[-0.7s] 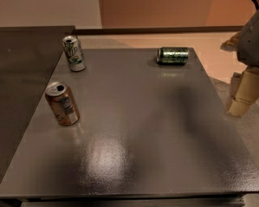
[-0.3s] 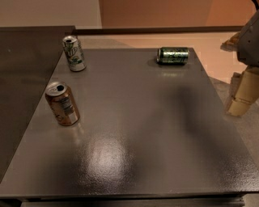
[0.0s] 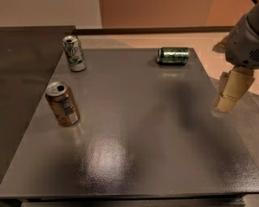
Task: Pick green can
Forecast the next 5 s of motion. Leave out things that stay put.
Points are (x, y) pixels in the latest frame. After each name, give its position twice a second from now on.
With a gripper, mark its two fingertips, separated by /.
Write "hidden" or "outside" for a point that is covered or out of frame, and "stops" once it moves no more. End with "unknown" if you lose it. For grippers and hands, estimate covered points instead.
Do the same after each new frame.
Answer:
dark green can: (173, 56) (173, 56) (173, 56) (173, 56) (173, 56) (173, 56) (173, 56) (173, 56) (172, 55) (169, 55) (171, 49)
robot gripper: (217, 114)/(214, 99) (199, 99)/(199, 85) (189, 85)/(191, 72) (183, 75)/(186, 62) (179, 70)/(181, 57) (175, 67)/(177, 54) (173, 66)/(174, 53) (172, 66)/(172, 53) (172, 64)/(172, 54) (172, 62)/(172, 55) (176, 57)/(175, 49)

